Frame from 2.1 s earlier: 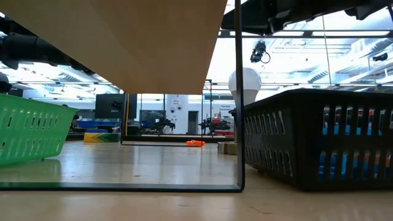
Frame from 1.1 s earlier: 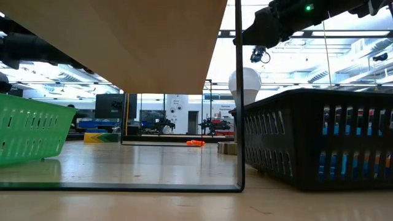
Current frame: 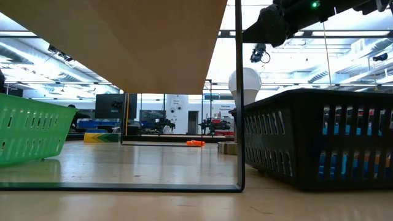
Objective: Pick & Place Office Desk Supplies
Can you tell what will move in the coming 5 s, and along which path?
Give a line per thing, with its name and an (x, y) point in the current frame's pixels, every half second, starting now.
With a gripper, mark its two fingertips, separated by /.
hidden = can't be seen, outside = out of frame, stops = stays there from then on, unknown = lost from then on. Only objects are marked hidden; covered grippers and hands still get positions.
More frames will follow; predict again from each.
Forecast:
wooden shelf with black metal legs: (134, 71) (134, 71) (134, 71) (134, 71) (147, 69) (150, 69) stops
black plastic basket: (325, 138) (325, 138) (325, 138) (325, 138) (331, 138) (336, 138) stops
robot's left gripper: (104, 30)/(84, 17) outside outside outside outside outside outside outside outside outside outside
robot's right gripper: (236, 39)/(241, 36) (252, 28)/(256, 24) (273, 16)/(279, 12) (285, 8)/(290, 4) (285, 7)/(290, 2) (285, 7)/(290, 2) (285, 7)/(290, 2) outside outside stops

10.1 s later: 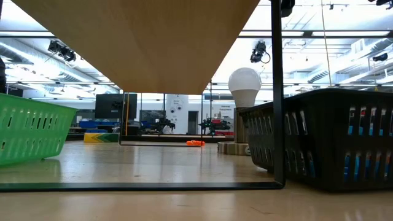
orange cable: hidden hidden hidden hidden (316, 39) (367, 70) (377, 91) (379, 124) stops
robot's right gripper: outside outside outside outside (317, 32)/(317, 32) (390, 66)/(390, 66) outside/(386, 74) (330, 73)/(309, 82) (326, 90)/(305, 94) (309, 93)/(292, 95) (313, 90)/(295, 94)

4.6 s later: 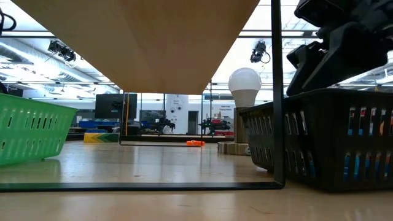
black plastic basket: (338, 138) (338, 138) (338, 138) (338, 138) (338, 138) (338, 138) (340, 138) (341, 138) (344, 133) (347, 130) (349, 130)
robot's left gripper: outside outside (113, 32)/(106, 26) (114, 33)/(107, 28) (114, 34)/(107, 28) (114, 34)/(107, 28) (114, 34)/(107, 28) (114, 34)/(107, 28) (114, 34)/(107, 28) (113, 40)/(106, 35) (114, 42)/(107, 37)
robot's right gripper: (305, 91)/(289, 94) (316, 89)/(298, 93) (334, 84)/(314, 93) (347, 111)/(320, 115) (338, 120)/(317, 121) (329, 123)/(312, 124) (324, 123)/(308, 123) (317, 123)/(316, 123) (335, 122)/(333, 122) (334, 87)/(332, 87) (331, 90)/(329, 90)

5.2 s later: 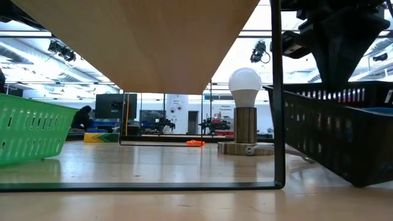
black plastic basket: (350, 130) (340, 106) (333, 77) (327, 46) (322, 14) (301, 0) (258, 0) (222, 20) (196, 38) (185, 44) (180, 45)
robot's left gripper: (114, 42)/(107, 37) (113, 42)/(106, 37) (113, 42)/(106, 37) (113, 42)/(105, 37) (113, 42)/(105, 37) (113, 42)/(105, 37) (113, 42)/(105, 37) (113, 37)/(105, 31) (106, 19)/(100, 13) stops
robot's right gripper: (336, 90)/(335, 90) (328, 66)/(327, 67) (326, 59)/(325, 59) (336, 52)/(335, 52) outside outside outside (227, 20)/(226, 21) (206, 42)/(206, 42) (194, 44)/(194, 44) (188, 48)/(188, 48)

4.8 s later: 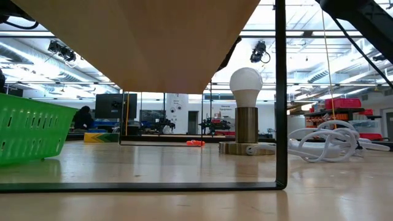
black plastic basket: (183, 44) (175, 45) (170, 47) (169, 47) (169, 47) (169, 47) hidden hidden hidden hidden hidden
robot's right gripper: (189, 49)/(189, 49) (182, 52)/(181, 54) (174, 53)/(172, 53) (182, 26)/(180, 27) (211, 1)/(210, 1) (200, 45)/(200, 45) (175, 53)/(175, 53) (149, 47)/(149, 47) (138, 42)/(138, 42) (152, 54)/(152, 54) (155, 60)/(155, 60)

